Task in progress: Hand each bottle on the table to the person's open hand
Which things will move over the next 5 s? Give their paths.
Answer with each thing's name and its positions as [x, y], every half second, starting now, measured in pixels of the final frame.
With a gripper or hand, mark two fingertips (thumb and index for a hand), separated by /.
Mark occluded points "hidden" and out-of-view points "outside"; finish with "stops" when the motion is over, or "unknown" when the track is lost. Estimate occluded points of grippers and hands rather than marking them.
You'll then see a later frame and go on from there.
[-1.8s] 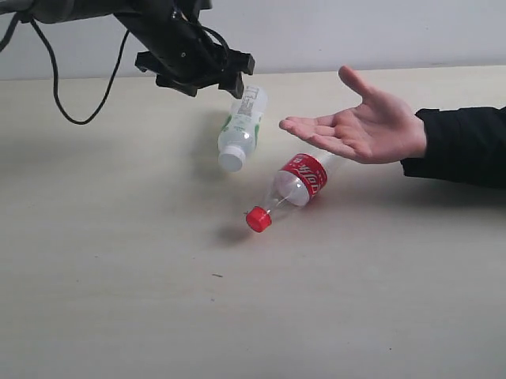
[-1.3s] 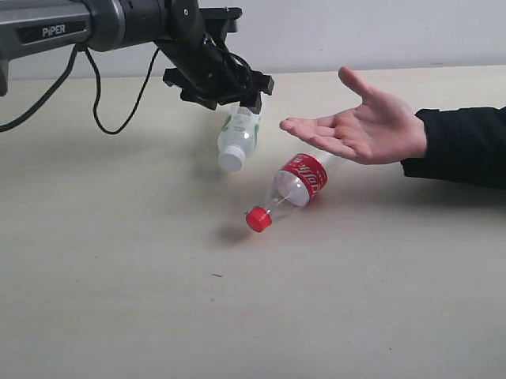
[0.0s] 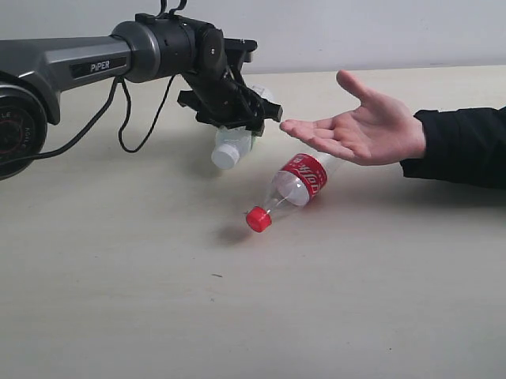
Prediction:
clear bottle with white cap and green-white label: [241, 126] [205, 101] [169, 77] [148, 81] [189, 108] [284, 101] [365, 107] [374, 122] [370, 136] [367, 147] [366, 151]
person's hand: [341, 74]/[286, 122] [340, 76]/[286, 122] [338, 78]/[286, 122] [338, 80]/[285, 122] [337, 83]/[285, 125] [336, 89]/[286, 129] [338, 91]/[287, 131] [339, 95]/[289, 134] [340, 101]/[291, 137] [340, 107]/[293, 141] [340, 111]/[293, 143]
robot's left gripper: [228, 124]/[263, 130] [226, 119]/[261, 124] [181, 58]/[224, 65] [121, 80]/[176, 83] [153, 96]/[209, 82] [238, 96]/[304, 80] [326, 119]/[390, 99] [345, 126]/[401, 108] [342, 147]/[394, 131] [339, 158]/[390, 143] [340, 160]/[390, 144]

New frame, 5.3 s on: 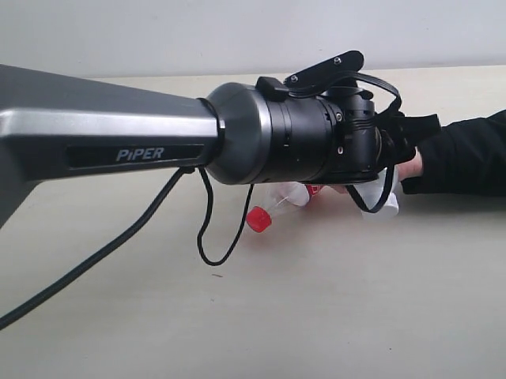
robot's left gripper: [341, 160]/[391, 145] [338, 160]/[402, 144] [336, 158]/[402, 144] [333, 118]/[404, 107] [294, 34]/[294, 34] [112, 162]/[113, 163] [30, 131]/[31, 132] outside [149, 182]/[149, 183] [128, 268]/[128, 269] [117, 275]/[117, 276]

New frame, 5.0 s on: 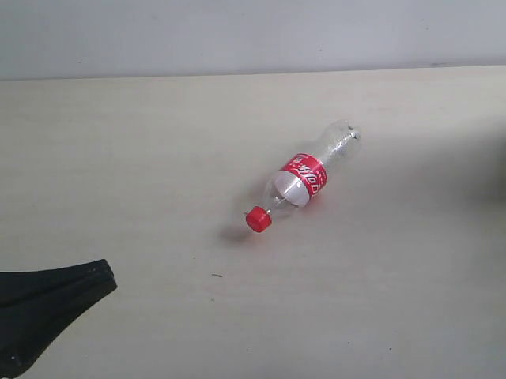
person's hand: outside outside [380, 26]/[335, 40] [353, 59]/[304, 90] [335, 82]/[283, 122] [336, 81]/[285, 116] [336, 81]/[286, 114] [335, 81]/[286, 114] stops
robot's left gripper: [117, 275]/[117, 276] [120, 284]/[120, 285] [120, 284]/[121, 285] [120, 285]/[121, 286] [116, 130]/[118, 131] [209, 140]/[262, 182] [225, 147]/[272, 199] [236, 172]/[279, 227] [252, 166]/[296, 220] [266, 169]/[311, 217] [267, 178]/[310, 224]

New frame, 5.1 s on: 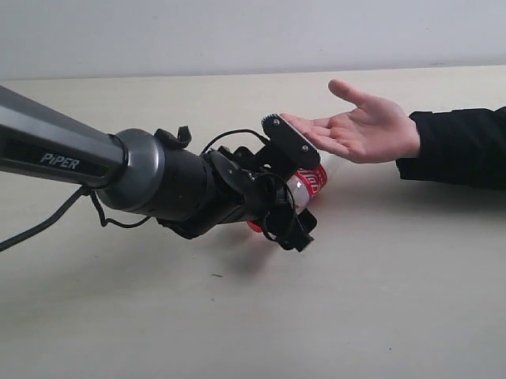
cola bottle with red cap and label: [307, 173] [299, 166] [286, 153] [180, 99] [201, 68] [267, 84] [349, 80] [368, 138] [377, 145] [376, 147] [375, 148]
person's hand: [332, 83]/[283, 115] [332, 83]/[284, 114] [334, 81]/[286, 111] [333, 84]/[285, 115] [333, 87]/[285, 121] [334, 90]/[286, 125] [337, 96]/[288, 129] [343, 114]/[290, 136] [346, 119]/[291, 140] [346, 119]/[292, 136] [346, 120]/[293, 133]
robot's left gripper: [265, 176]/[308, 221] [271, 182]/[298, 210] [255, 168]/[284, 191] [148, 117]/[186, 136] [178, 111]/[228, 119] [240, 129]/[293, 132] [333, 127]/[394, 119] [345, 184]/[400, 178] [362, 188]/[415, 180] [359, 193]/[410, 184] [354, 194]/[422, 186]

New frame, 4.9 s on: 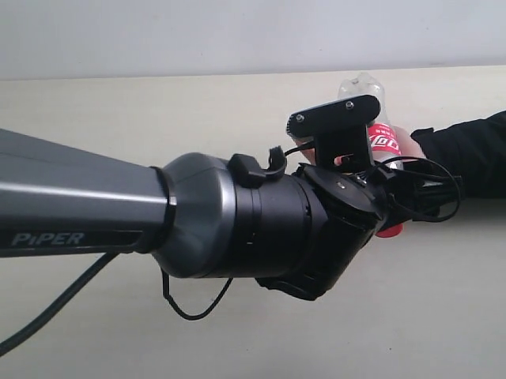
cola bottle with red cap and label: [375, 148] [375, 148] [379, 148] [389, 130] hidden hidden hidden hidden hidden hidden hidden
person's hand: [346, 120]/[293, 133] [346, 120]/[293, 133] [346, 118]/[297, 131] [346, 104]/[314, 103] [456, 20]/[427, 20] outside outside outside outside outside outside
robot's left gripper: [354, 194]/[422, 186] [354, 195]/[423, 186] [362, 168]/[435, 158] [346, 37]/[349, 37] [191, 155]/[192, 156] [162, 153]/[163, 154] [75, 206]/[75, 206] outside outside outside outside

